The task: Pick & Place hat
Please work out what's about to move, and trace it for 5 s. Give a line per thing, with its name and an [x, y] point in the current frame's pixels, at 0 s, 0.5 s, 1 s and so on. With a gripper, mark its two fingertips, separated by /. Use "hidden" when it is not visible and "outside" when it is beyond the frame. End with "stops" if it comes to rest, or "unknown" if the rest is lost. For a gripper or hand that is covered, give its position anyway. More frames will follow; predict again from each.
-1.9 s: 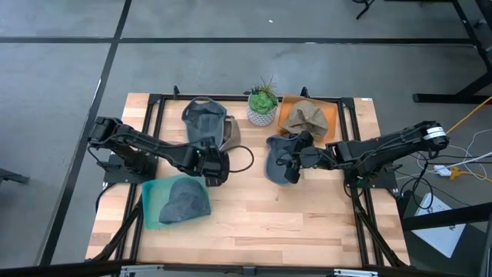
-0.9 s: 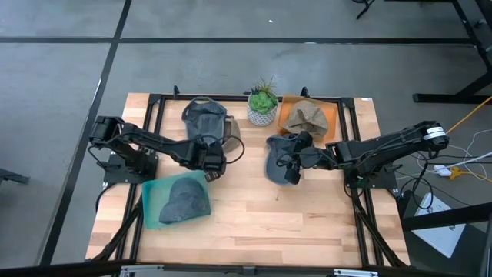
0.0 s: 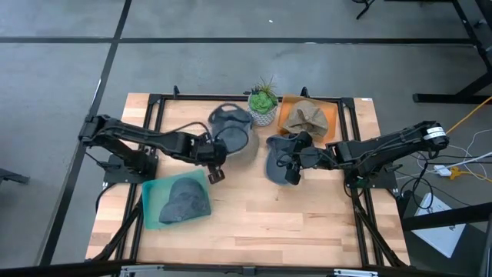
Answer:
tan cap: [235, 148] [252, 156] [249, 143] [252, 137] [260, 134] [256, 141] [253, 143] [254, 144] [255, 143] stops
blue denim cap: [231, 127] [253, 136] [251, 126] [252, 121] stops
robot's left gripper: [222, 160]/[222, 160] [229, 163]/[229, 163] [228, 148]/[228, 149] [234, 143]/[235, 143] [235, 137]/[235, 137] [227, 153]/[227, 154] [226, 154]/[226, 154] [231, 154]/[231, 155] [230, 151]/[230, 151] [230, 157]/[230, 158] [232, 156]/[232, 157]
robot's right gripper: [278, 161]/[282, 150] [277, 164]/[280, 153] [276, 168]/[277, 156] [272, 160]/[275, 149] [268, 161]/[270, 151] [271, 148]/[275, 139] [275, 144]/[279, 136] [272, 144]/[275, 135] [275, 135]/[280, 126] [268, 142]/[270, 132] [268, 143]/[268, 141]

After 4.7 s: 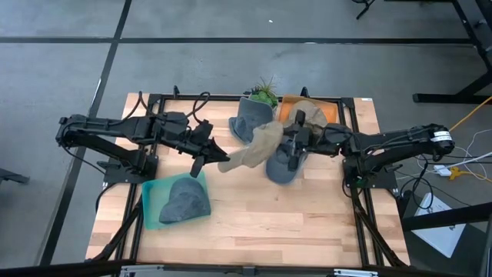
tan cap: [257, 147] [258, 139] [256, 139] [254, 139] [253, 139] [253, 136] [253, 135] [253, 141] [252, 144] [253, 147] [256, 155]
robot's left gripper: [230, 158]/[230, 159] [232, 149]/[232, 150] [225, 149]/[225, 150] [225, 149]/[225, 149] [227, 145]/[227, 145] [228, 136]/[228, 137] [227, 151]/[227, 152] [227, 155]/[227, 156] [228, 152]/[228, 153] [227, 154]/[227, 155] [221, 153]/[221, 154]
robot's right gripper: [268, 142]/[270, 132] [269, 151]/[269, 151] [277, 153]/[277, 153] [279, 142]/[280, 134] [274, 141]/[279, 124] [275, 129]/[284, 115] [272, 136]/[276, 118] [269, 155]/[266, 134] [269, 156]/[265, 143] [268, 150]/[268, 149] [282, 167]/[282, 167]

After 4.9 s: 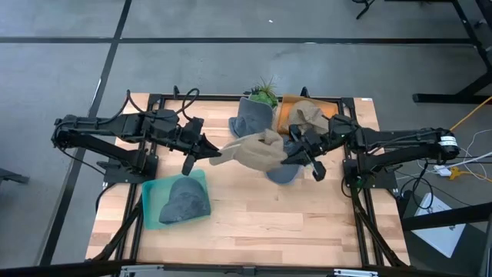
tan cap: [254, 151] [264, 172] [281, 180] [288, 166] [280, 149] [273, 144] [271, 142] [268, 142] [249, 191] [246, 192] [243, 192]
robot's left gripper: [222, 153]/[222, 154] [219, 158]/[218, 160] [227, 147]/[226, 157] [248, 154]/[247, 165] [259, 144]/[262, 155] [269, 147]/[271, 158] [271, 145]/[273, 154] [268, 150]/[268, 151] [245, 174]/[245, 175] [237, 189]/[237, 190] [239, 186]/[239, 187]
robot's right gripper: [280, 162]/[280, 162] [289, 180]/[289, 180] [286, 178]/[286, 178] [278, 160]/[277, 160] [274, 142]/[274, 142] [273, 142]/[273, 142] [268, 146]/[268, 146] [268, 147]/[268, 146] [273, 163]/[270, 155] [265, 171]/[261, 158] [255, 175]/[251, 162]

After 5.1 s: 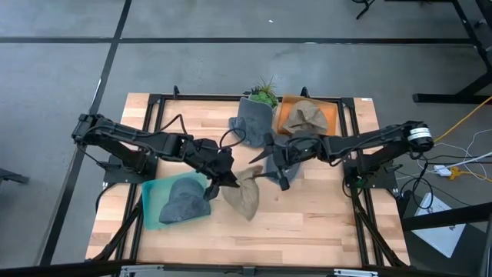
tan cap: [242, 192] [242, 193] [243, 199] [244, 196] [245, 193] [263, 178] [278, 131] [290, 115] [302, 99] [310, 89] [304, 100]
robot's left gripper: [239, 185]/[239, 186] [240, 184]/[240, 185] [240, 188]/[239, 189] [243, 185]/[242, 186] [244, 179]/[243, 182] [243, 176]/[242, 183] [244, 175]/[242, 182] [245, 171]/[244, 178] stops
robot's right gripper: [253, 176]/[249, 164] [253, 179]/[249, 167] [254, 180]/[250, 168] [252, 180]/[248, 168] [250, 176]/[249, 176] [262, 163]/[262, 162] [287, 112]/[287, 111] [313, 73]/[313, 73] [326, 66]/[327, 66] [325, 76]/[326, 76] [316, 92]/[317, 92]

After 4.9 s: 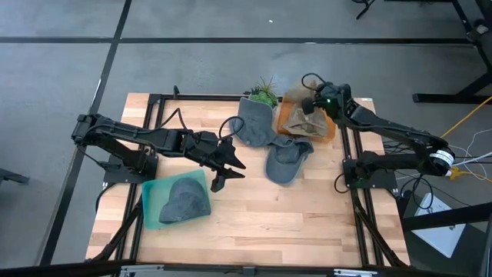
tan cap: [304, 99] [306, 105] [309, 110] stops
robot's left gripper: [245, 169]/[244, 176] [246, 168]/[244, 176] [246, 168]/[245, 176] [246, 168]/[245, 176] [246, 165]/[245, 173] [246, 165]/[245, 173] [246, 165]/[245, 173] [246, 162]/[246, 170] [255, 160]/[255, 169] [273, 131]/[274, 139] [293, 128]/[294, 136]
robot's right gripper: [318, 90]/[318, 90] [321, 102]/[321, 102] [322, 112]/[322, 112] [321, 118]/[322, 116] [325, 110]/[325, 109] [321, 116]/[330, 108] [329, 124]/[340, 118] [326, 126]/[336, 120] [330, 122]/[332, 120] [331, 113]/[332, 113] [323, 114]/[323, 114]

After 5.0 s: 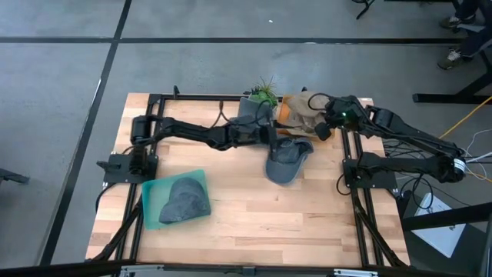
robot's left gripper: [293, 128]/[294, 136] [306, 131]/[306, 133] [297, 116]/[297, 116] [291, 96]/[291, 96] [295, 107]/[295, 107] [286, 119]/[286, 119] [266, 129]/[266, 129] [261, 125]/[261, 125] [259, 122]/[259, 122] stops
robot's right gripper: [323, 114]/[323, 114] [316, 116]/[316, 116] [313, 121]/[314, 120] [323, 127]/[323, 127] [331, 109]/[331, 108] [335, 106]/[336, 105] [321, 122]/[321, 121] [331, 120]/[332, 120] [327, 127]/[332, 120] [319, 112]/[331, 101] [319, 108]/[331, 99]

